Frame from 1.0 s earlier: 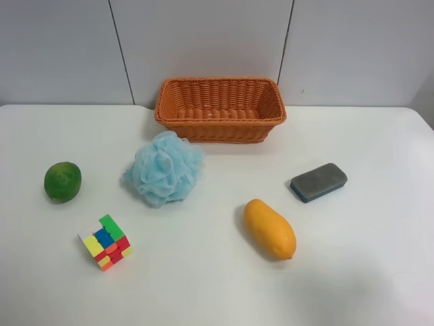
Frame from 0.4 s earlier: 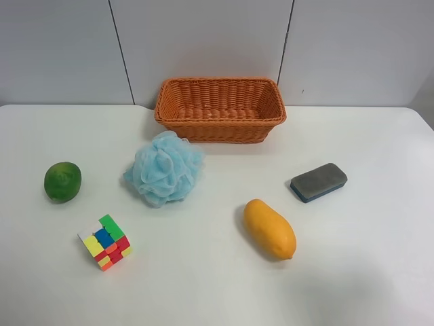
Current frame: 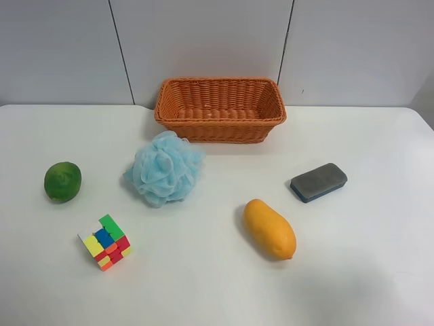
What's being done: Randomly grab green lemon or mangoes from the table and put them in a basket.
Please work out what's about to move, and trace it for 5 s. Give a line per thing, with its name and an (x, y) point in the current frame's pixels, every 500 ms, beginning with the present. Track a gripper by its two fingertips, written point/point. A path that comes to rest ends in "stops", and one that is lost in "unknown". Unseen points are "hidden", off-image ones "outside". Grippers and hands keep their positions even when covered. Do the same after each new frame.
yellow mango: (270, 229) (270, 229) (270, 229) (270, 229) (270, 229) (270, 229) (270, 229) (270, 229) (272, 229) (261, 149) (261, 78)
black robot gripper: outside outside outside (238, 177)/(302, 155) (240, 192)/(301, 169) (243, 219)/(299, 194) (247, 246)/(298, 219) (250, 247)/(295, 223) (257, 245)/(290, 225) (240, 162)/(279, 145) (244, 90)/(279, 79)

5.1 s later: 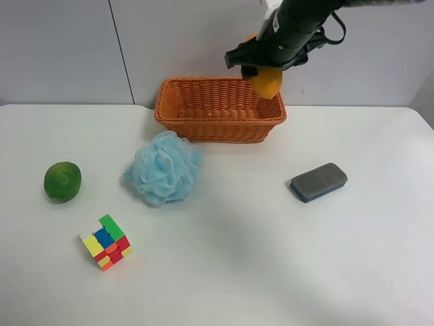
yellow mango: (262, 67) (246, 83) (243, 99) (236, 108) stops
black robot gripper: (245, 79)/(279, 69) (234, 95)/(262, 89) (230, 103)/(263, 98) (230, 99)/(266, 93) outside outside outside outside outside outside outside

